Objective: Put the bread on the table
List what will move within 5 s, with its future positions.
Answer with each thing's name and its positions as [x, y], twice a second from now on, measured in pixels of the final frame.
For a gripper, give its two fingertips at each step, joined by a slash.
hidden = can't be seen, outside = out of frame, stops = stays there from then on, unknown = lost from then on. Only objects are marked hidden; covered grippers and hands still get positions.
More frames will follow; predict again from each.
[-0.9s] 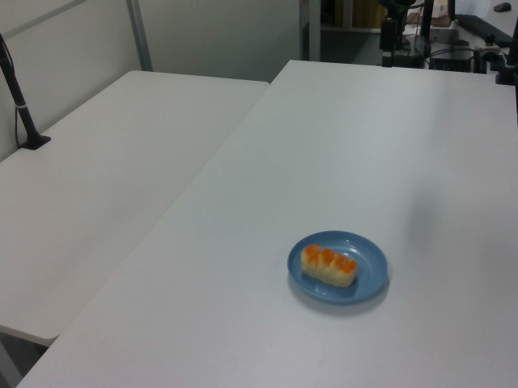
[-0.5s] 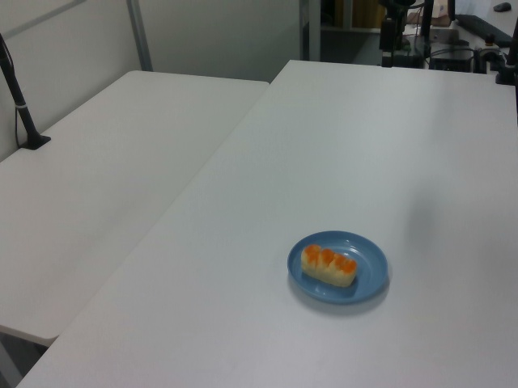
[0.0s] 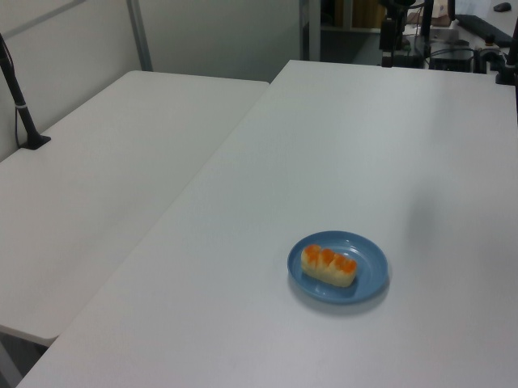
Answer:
bread roll with orange top: [329, 266] [329, 266] [329, 266] [329, 266] [329, 266] [329, 266] [328, 267] [328, 256] [330, 212] [332, 166] [341, 138]
gripper: [396, 52]/[387, 68] [390, 65]/[381, 82] [372, 109]/[359, 129] [344, 187]/[327, 212] [337, 228]/[321, 255] [339, 252]/[323, 280] [338, 264]/[327, 284] [334, 266]/[327, 278] [338, 213]/[334, 224] [336, 166]/[333, 176] [350, 134]/[347, 142]

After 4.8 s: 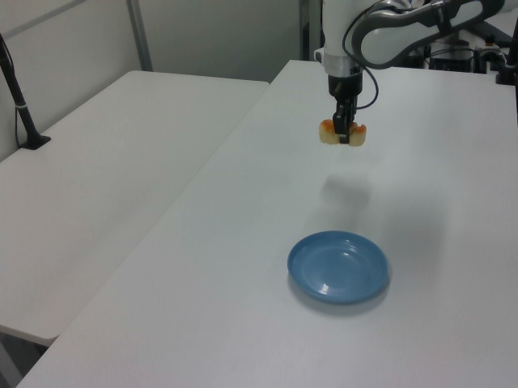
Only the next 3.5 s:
bread roll with orange top: [342, 133] [339, 148] [337, 160] stops
gripper: [349, 136]/[345, 144] [344, 150]/[341, 159] [344, 154]/[337, 169] [338, 139]/[330, 157] [362, 82]/[352, 101] [391, 51]/[383, 69] stops

